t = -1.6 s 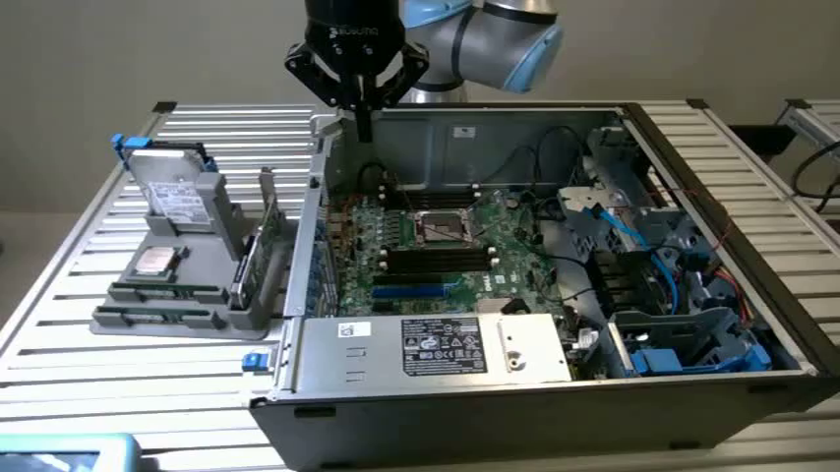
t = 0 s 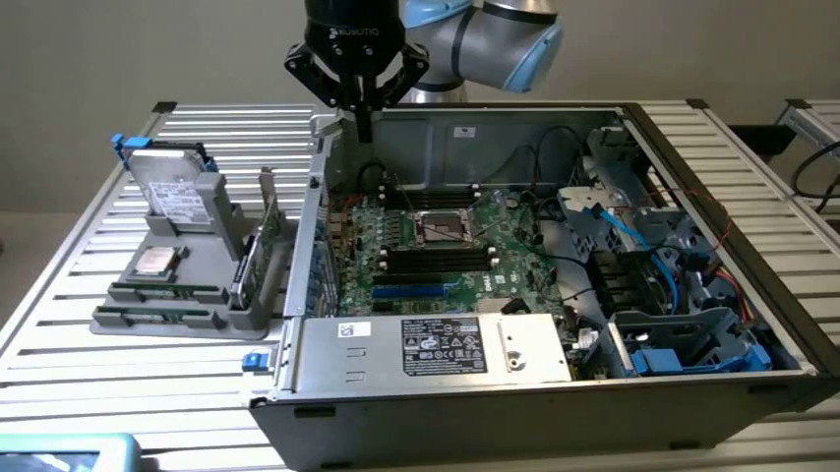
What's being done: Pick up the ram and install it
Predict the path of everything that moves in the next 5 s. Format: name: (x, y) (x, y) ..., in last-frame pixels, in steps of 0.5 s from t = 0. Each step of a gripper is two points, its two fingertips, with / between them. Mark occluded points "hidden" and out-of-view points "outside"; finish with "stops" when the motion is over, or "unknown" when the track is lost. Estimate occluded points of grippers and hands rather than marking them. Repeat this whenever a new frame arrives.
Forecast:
gripper: (365, 138)/(364, 138) (361, 140)/(360, 140) (348, 141)/(348, 141) (331, 141)/(331, 141) (311, 141)/(310, 141) (290, 144)/(289, 144) (272, 153)/(271, 153) (258, 162)/(258, 162) (244, 168)/(244, 168) (227, 176)/(226, 176) (212, 189)/(212, 189)

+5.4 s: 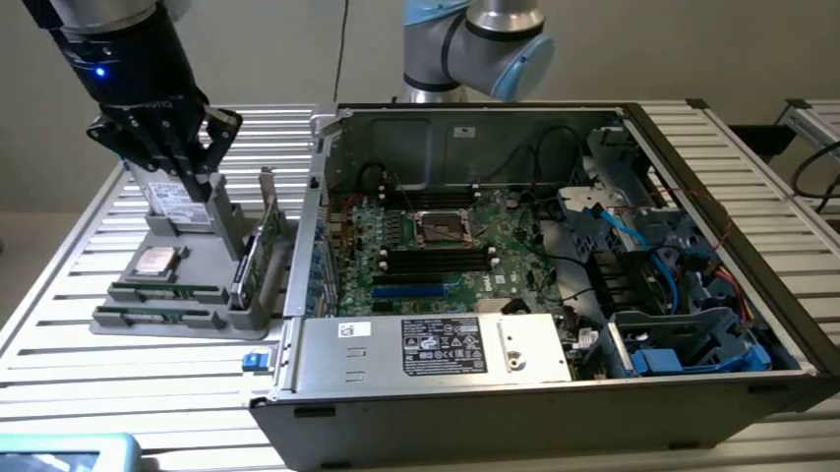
gripper: (201, 197)/(201, 197) (187, 208)/(187, 208) (178, 215)/(178, 215) (172, 220)/(172, 220) (168, 225)/(167, 225) (164, 230)/(164, 230) (160, 234)/(159, 234) (160, 233)/(160, 233) stops

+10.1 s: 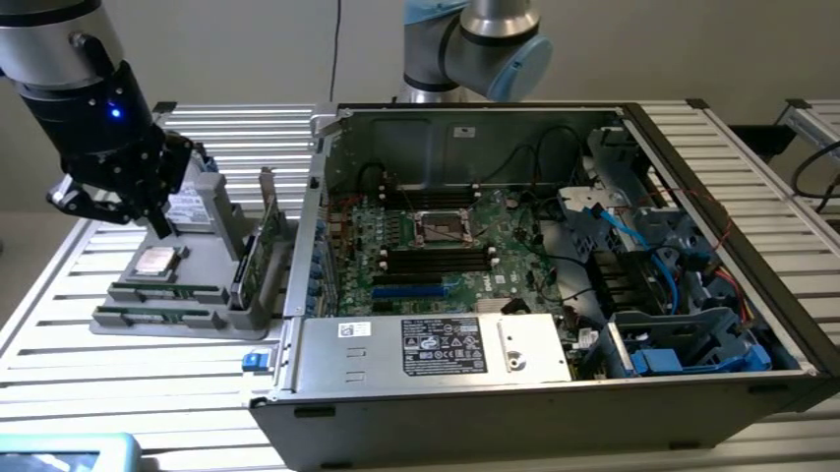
gripper: (160, 233)/(160, 234) (160, 234)/(160, 234) (161, 235)/(160, 235) (162, 236)/(161, 236) (162, 236)/(162, 237) (164, 237)/(164, 237) (164, 237)/(164, 237) (164, 237)/(164, 237) (164, 232)/(157, 244) (153, 234)/(141, 252) (149, 241)/(138, 260)

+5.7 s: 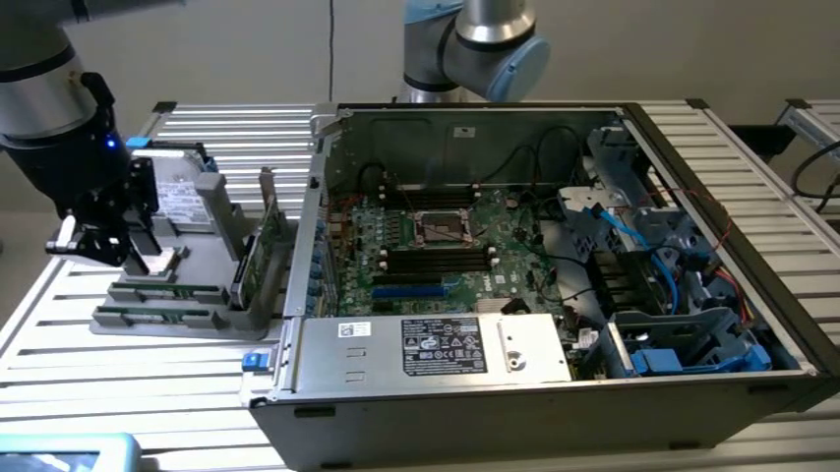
gripper: (151, 255)/(139, 274) (154, 262)/(143, 280) (156, 270)/(145, 289) (158, 276)/(148, 295) (161, 282)/(151, 301) (163, 288)/(154, 307) (166, 293)/(157, 312) (169, 298)/(160, 317) (172, 302)/(163, 321) stops

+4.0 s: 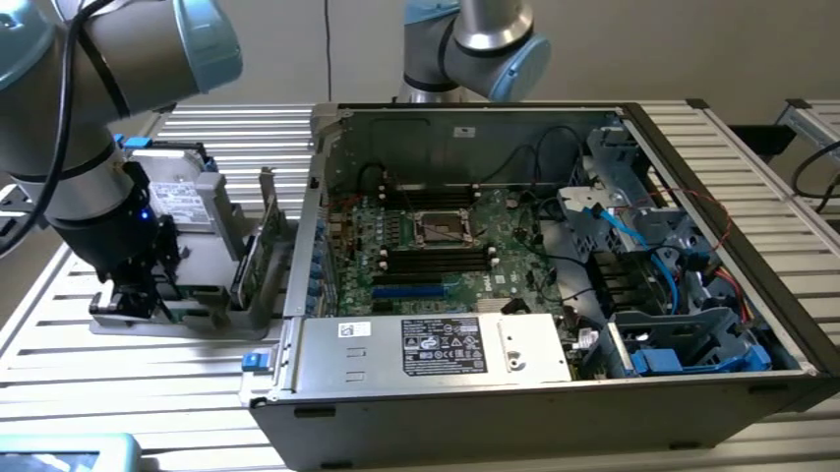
green RAM stick: (157, 317) (157, 317) (157, 317) (157, 317) (156, 315) (150, 308) (141, 297) (133, 285) (129, 273) (125, 260) (124, 248)
gripper: (172, 302)/(163, 321) (174, 304)/(165, 323) (174, 306)/(166, 325) (173, 311)/(168, 321) (170, 314)/(169, 316) (162, 304)/(161, 306) (154, 293)/(153, 295) (146, 280)/(145, 282) (139, 268)/(137, 270) (140, 256)/(139, 258) (146, 244)/(145, 246)

